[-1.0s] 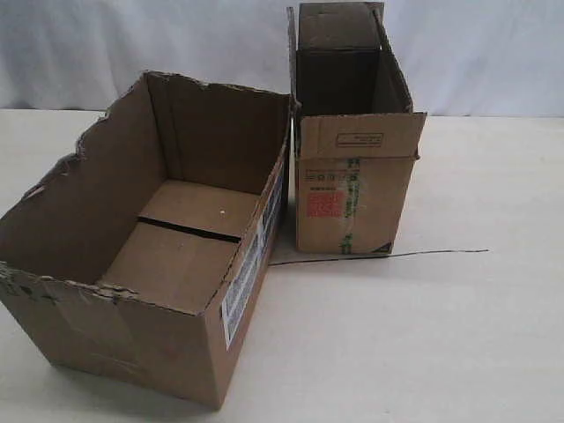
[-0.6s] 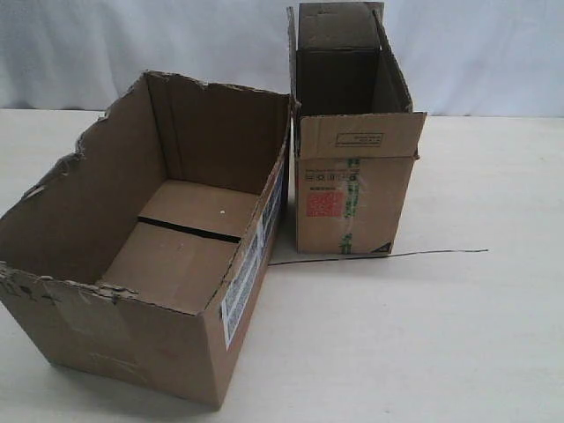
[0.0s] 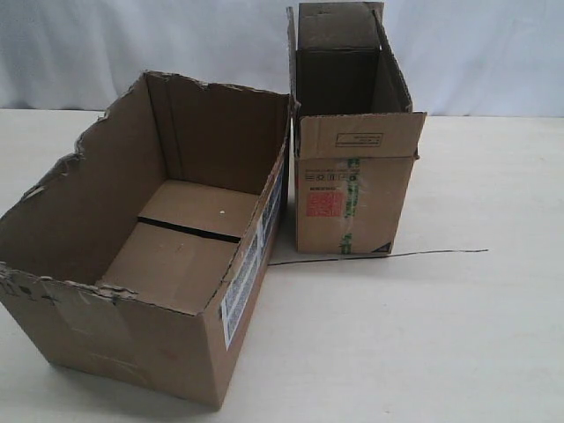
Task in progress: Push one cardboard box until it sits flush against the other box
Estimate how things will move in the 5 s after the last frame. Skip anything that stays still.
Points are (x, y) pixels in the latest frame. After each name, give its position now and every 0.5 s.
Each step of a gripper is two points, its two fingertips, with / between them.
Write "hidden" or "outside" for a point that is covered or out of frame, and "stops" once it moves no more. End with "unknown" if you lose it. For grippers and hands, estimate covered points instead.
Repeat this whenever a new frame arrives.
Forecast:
large torn cardboard box: (156, 238) (156, 238) (156, 238) (157, 237) (157, 236) (171, 208) (185, 178) (202, 156) (209, 144) (209, 138) (210, 136)
robot's left gripper: outside outside outside (15, 373)/(15, 373) (68, 368)/(68, 368) (136, 288)/(136, 288) (162, 230)/(162, 230) (189, 216)/(189, 216) (215, 192)/(215, 192) (214, 186)/(214, 186) (203, 121)/(203, 121)

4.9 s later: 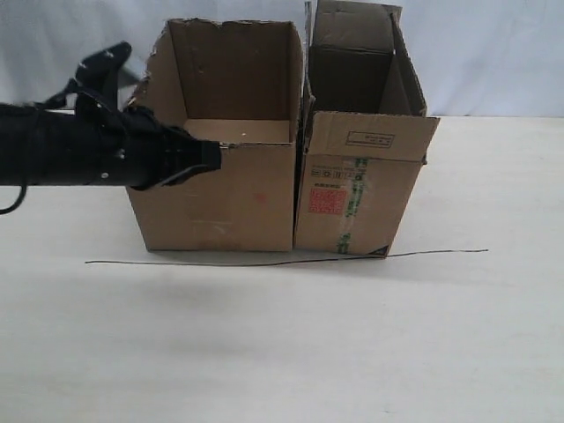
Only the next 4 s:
robot's left gripper: (220, 151)/(220, 151) outside outside outside outside outside stops

